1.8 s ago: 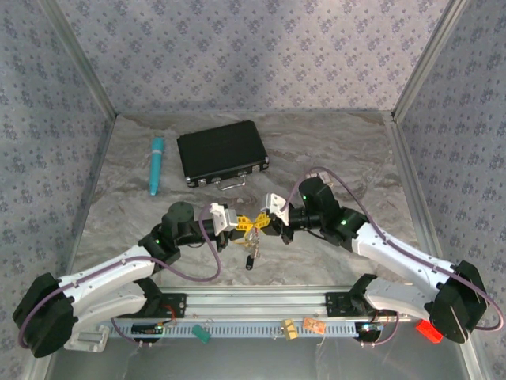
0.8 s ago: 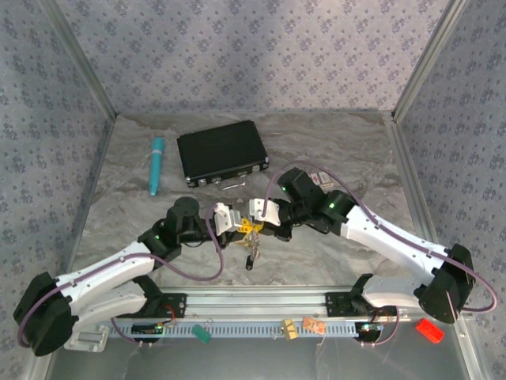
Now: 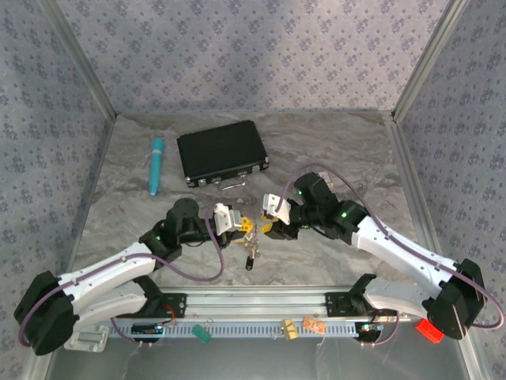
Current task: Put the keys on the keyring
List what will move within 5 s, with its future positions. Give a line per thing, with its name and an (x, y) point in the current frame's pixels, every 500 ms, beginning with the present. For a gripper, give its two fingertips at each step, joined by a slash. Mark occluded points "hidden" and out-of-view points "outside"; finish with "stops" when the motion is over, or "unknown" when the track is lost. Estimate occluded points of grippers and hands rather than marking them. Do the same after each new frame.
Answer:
key with black tag: (250, 262) (250, 262) (249, 261) (249, 260) (249, 260) (249, 258) (247, 254) (244, 254) (243, 258) stops
robot's left gripper: (252, 226)/(252, 226) (252, 225)/(252, 225) (252, 225)/(252, 225) (252, 225)/(252, 225) (251, 223)/(252, 225) (249, 216)/(252, 227) (250, 222)/(251, 224) (248, 218)/(251, 228) (250, 222)/(251, 227) (251, 225)/(251, 225) (249, 226)/(249, 226)
robot's right gripper: (261, 229)/(263, 220) (259, 226)/(259, 226) (256, 227)/(256, 224) (256, 227)/(257, 221) (254, 224)/(254, 224) (256, 223)/(256, 222) (254, 223)/(254, 223) (255, 224)/(255, 223) (255, 226)/(255, 226) (255, 227)/(255, 222) (258, 229)/(259, 221)

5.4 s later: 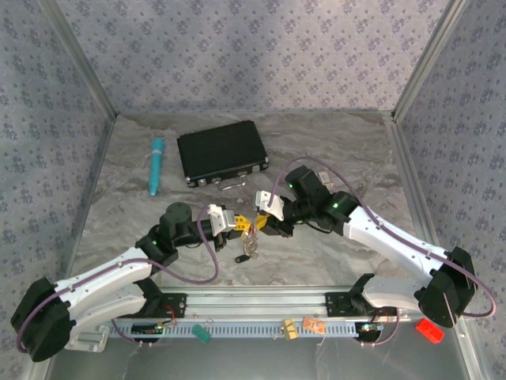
metal keyring holder plate: (250, 241) (251, 239) (251, 239) (251, 239) (250, 239) (250, 238) (251, 238) (253, 237) (255, 236) (244, 231) (206, 230)
key with red tag: (251, 230) (254, 233) (256, 232) (254, 229) (254, 228) (253, 227) (254, 225) (255, 219) (258, 216) hidden hidden
key with black tag: (243, 258) (242, 257) (242, 256) (242, 256) (241, 255) (240, 255) (241, 254) (246, 255) (246, 255) (244, 249) (180, 251)
key with yellow tag: (245, 237) (245, 238) (243, 243) (242, 249) (242, 248) (241, 248) (241, 248) (242, 248) (241, 249) (238, 243) (184, 243)
robot's left gripper: (250, 224)/(250, 224) (250, 224)/(250, 224) (251, 222)/(251, 222) (250, 221)/(250, 221) (250, 221)/(250, 221) (250, 221)/(250, 221) (250, 221)/(250, 221) (248, 222)/(248, 222) (241, 205)/(251, 229) (154, 186)/(185, 188) (134, 199)/(163, 189)
robot's right gripper: (257, 227)/(257, 222) (254, 226)/(254, 226) (257, 229)/(258, 220) (258, 231)/(260, 221) (254, 233)/(256, 221) (253, 235)/(255, 223) (251, 226)/(253, 221) (256, 219)/(256, 219) (258, 216)/(258, 216) (233, 218)/(233, 218) (222, 212)/(222, 212)

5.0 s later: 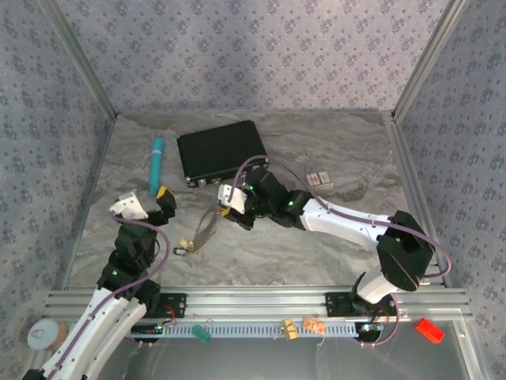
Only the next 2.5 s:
metal keyring holder plate: (206, 230) (232, 232) (238, 233) (244, 234) stops
key with black tag: (180, 251) (198, 249) (204, 247) (210, 246) stops
key with yellow tag: (184, 243) (202, 234) (206, 234) (211, 233) stops
robot's left gripper: (134, 199)/(163, 189) (142, 199)/(172, 191) (141, 198)/(172, 192) (136, 190)/(166, 186) (142, 188)/(170, 185) (143, 185)/(170, 183)
robot's right gripper: (223, 213)/(223, 212) (266, 227)/(266, 227) (284, 233)/(285, 224) (313, 186)/(329, 178) (324, 173)/(339, 168) (328, 186)/(343, 182)

